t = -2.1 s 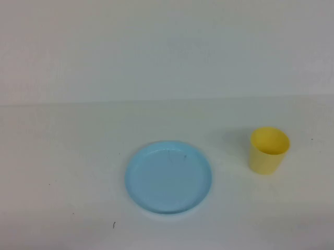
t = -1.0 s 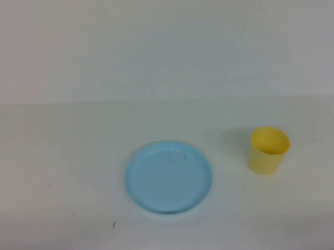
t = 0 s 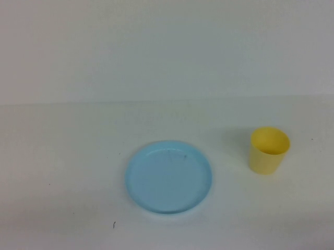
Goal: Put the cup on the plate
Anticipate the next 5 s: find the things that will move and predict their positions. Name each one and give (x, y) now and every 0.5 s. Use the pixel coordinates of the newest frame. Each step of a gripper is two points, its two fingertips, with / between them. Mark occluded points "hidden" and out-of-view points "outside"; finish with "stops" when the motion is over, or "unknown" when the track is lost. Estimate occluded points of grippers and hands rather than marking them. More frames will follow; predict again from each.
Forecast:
light blue plate: (168, 177) (168, 177) (168, 177) (168, 177) (168, 177) (168, 177) (168, 177) (177, 173) (191, 166) (200, 160) (206, 161)
robot's left gripper: outside outside outside (27, 82)/(28, 82) (104, 119)/(104, 119) (120, 160)/(134, 163) (124, 184)/(137, 185) (132, 183)/(132, 183) (157, 148)/(157, 148) (167, 144)/(167, 144) (166, 131)/(169, 131)

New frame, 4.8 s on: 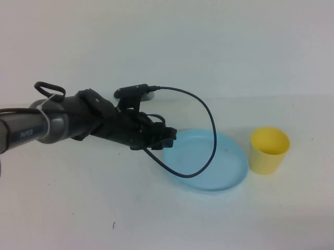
robot's left gripper: (162, 142)/(175, 141) (160, 64)/(160, 64) (153, 7)/(154, 7) (131, 64)/(132, 64) (37, 29)/(38, 30) outside outside outside outside outside outside

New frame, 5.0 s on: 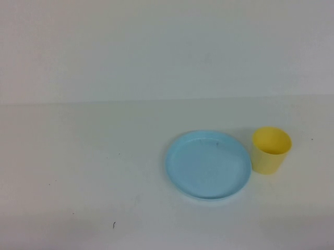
yellow cup: (271, 149) (271, 149) (271, 149) (271, 149) (271, 149) (272, 148) (273, 144) (224, 132) (214, 158) stops
robot's right gripper: outside outside outside outside (308, 120)/(319, 115) (280, 135)/(293, 131) (280, 141)/(281, 141) (232, 120)/(233, 119) (219, 149)/(220, 148) (215, 122)/(220, 118) outside

